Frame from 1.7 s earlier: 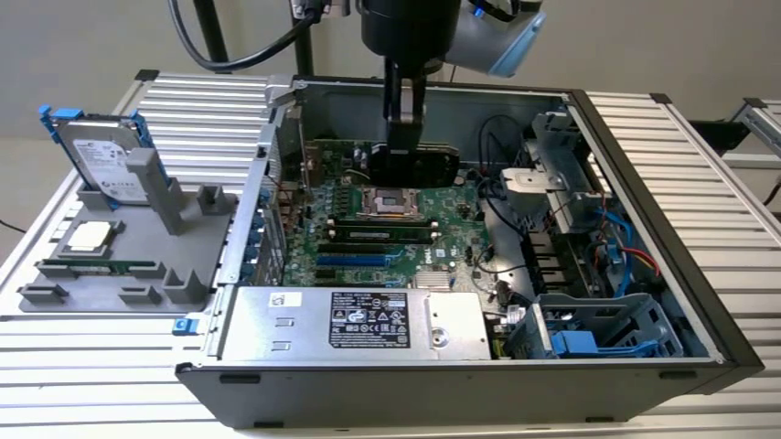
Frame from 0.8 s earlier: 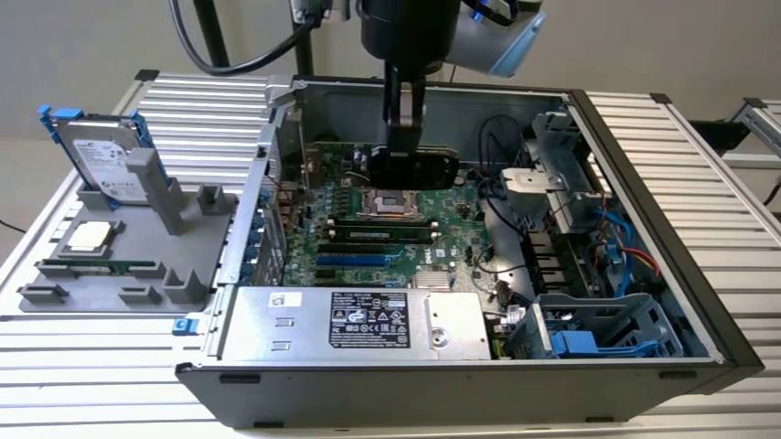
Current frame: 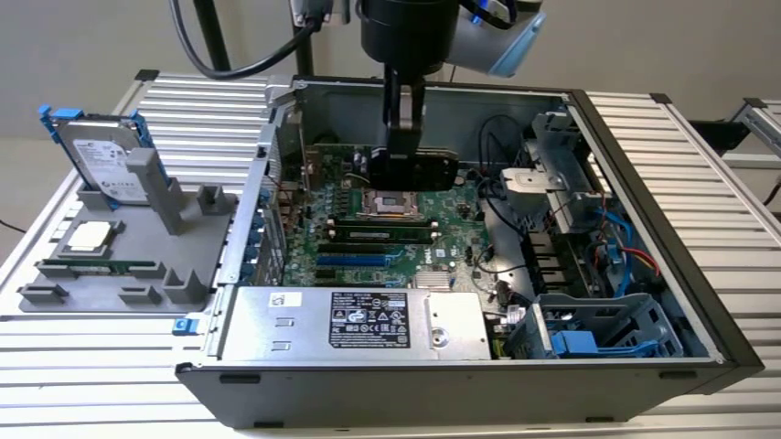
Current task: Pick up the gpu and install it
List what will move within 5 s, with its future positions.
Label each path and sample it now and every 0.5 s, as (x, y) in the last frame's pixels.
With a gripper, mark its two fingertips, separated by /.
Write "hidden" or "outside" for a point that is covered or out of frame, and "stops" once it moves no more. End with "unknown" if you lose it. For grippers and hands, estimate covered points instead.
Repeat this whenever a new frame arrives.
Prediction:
graphics card with black cooler: (377, 167) (377, 169) (377, 171) (377, 174) (377, 176) (377, 178) (377, 180) stops
robot gripper: (402, 156)/(402, 149) (402, 158)/(402, 151) (402, 160)/(402, 152) (401, 164)/(401, 156) (400, 167)/(400, 159) (400, 169)/(400, 161) (399, 171)/(399, 163) (399, 173)/(399, 165) stops

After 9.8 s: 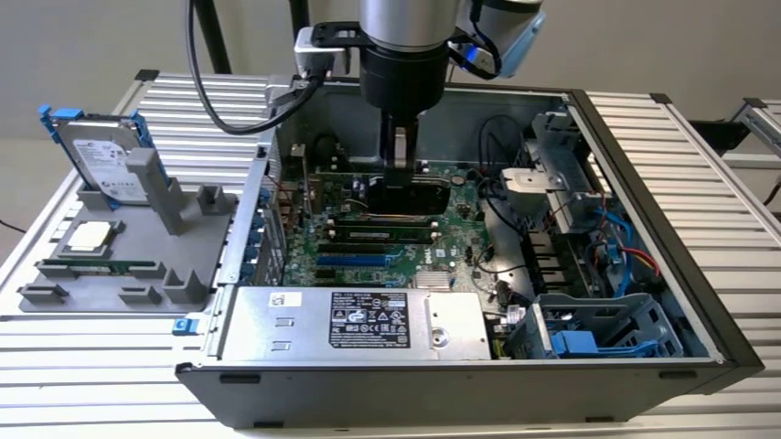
graphics card with black cooler: (377, 194) (377, 194) (377, 194) (377, 195) (377, 199) (377, 204) (376, 209) (376, 212) (375, 216) (374, 219) (373, 222)
robot gripper: (397, 188)/(397, 180) (397, 188)/(397, 180) (397, 189)/(397, 181) (397, 190)/(397, 183) (397, 195)/(397, 187) (397, 200)/(397, 192) (397, 205)/(397, 198) (396, 208)/(396, 201) (395, 214)/(395, 206) (395, 218)/(395, 210) (393, 220)/(393, 213)

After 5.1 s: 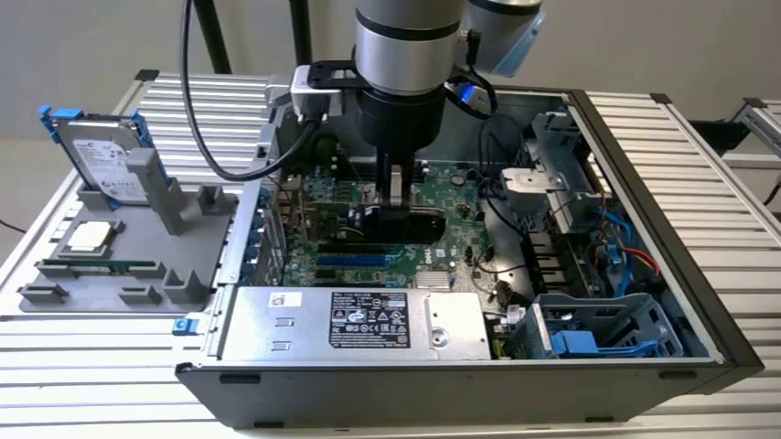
graphics card with black cooler: (372, 223) (369, 225) (365, 226) (359, 229) (354, 231) (348, 233) (345, 234) (342, 237) (339, 239) stops
robot gripper: (393, 221)/(393, 213) (389, 223)/(389, 216) (384, 225)/(384, 218) (378, 228)/(378, 221) (371, 230)/(371, 223) (365, 233)/(365, 226) (362, 235)/(362, 228) (358, 238)/(358, 230) (355, 241)/(355, 233) stops

